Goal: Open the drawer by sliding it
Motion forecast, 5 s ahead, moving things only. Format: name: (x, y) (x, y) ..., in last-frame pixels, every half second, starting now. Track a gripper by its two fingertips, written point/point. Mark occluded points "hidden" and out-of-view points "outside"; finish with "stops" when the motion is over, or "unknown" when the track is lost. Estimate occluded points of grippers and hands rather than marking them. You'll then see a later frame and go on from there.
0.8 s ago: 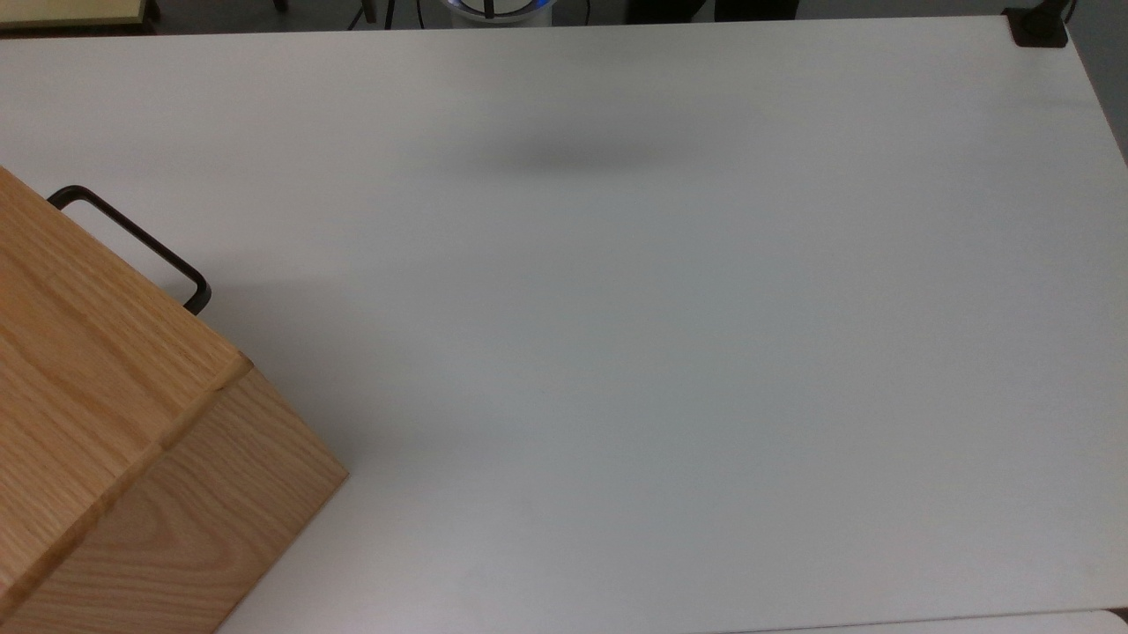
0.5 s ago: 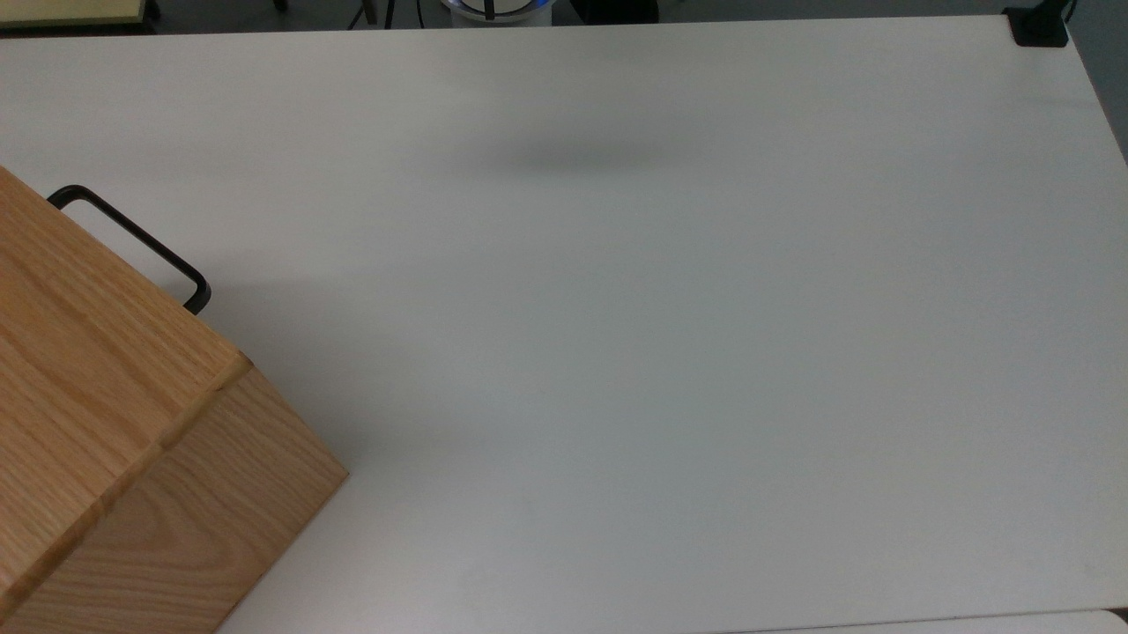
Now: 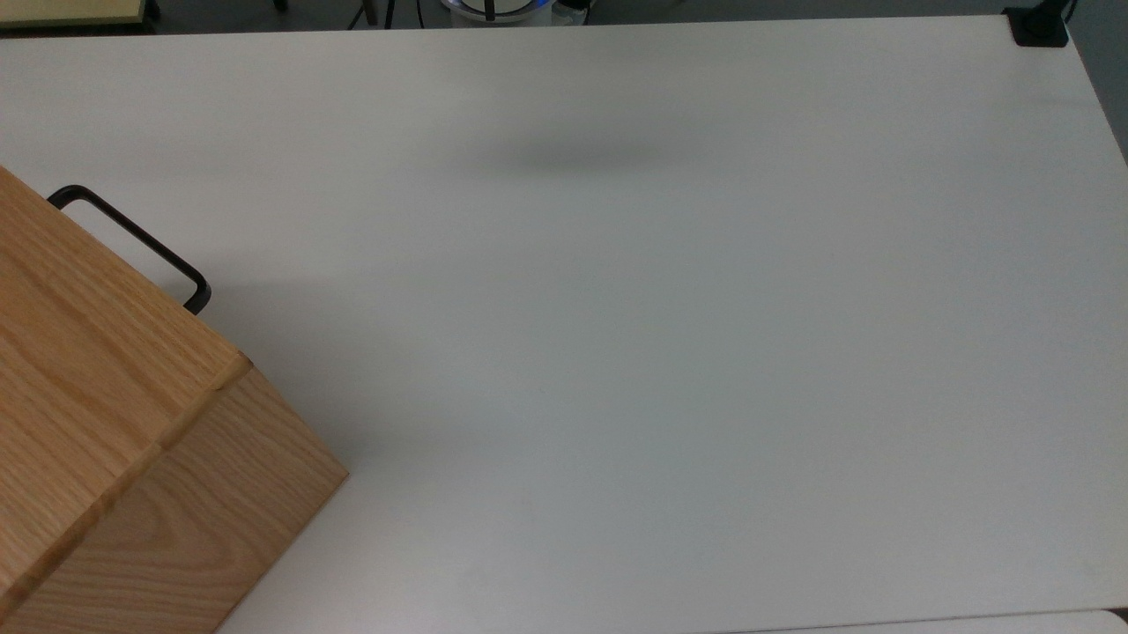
wooden drawer with black handle: (62, 384) (62, 384) (62, 384) (62, 384) (62, 384) (62, 384) (62, 384) (62, 384) (62, 384) (62, 384) (83, 360)
black robot gripper: outside outside outside outside outside outside (243, 119)/(257, 71) (163, 210)/(192, 167) (129, 230)/(160, 200) (131, 241)/(153, 222) (151, 224)/(166, 210)

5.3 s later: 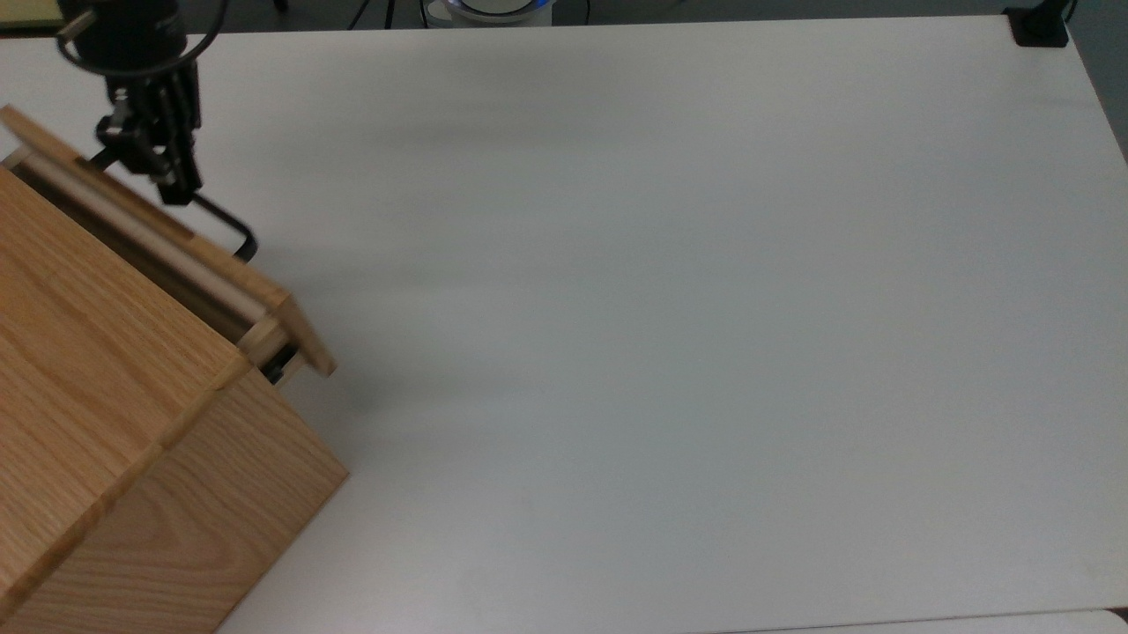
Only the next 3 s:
wooden drawer with black handle: (106, 335) (208, 230) (294, 207) (321, 205) stops
wooden cabinet: (92, 465) (106, 462) (173, 447) (197, 442) stops
black robot gripper: (176, 201)/(189, 187) (272, 110)/(281, 94) (353, 78)/(358, 63) (395, 63)/(398, 32) (395, 46)/(400, 5) outside outside

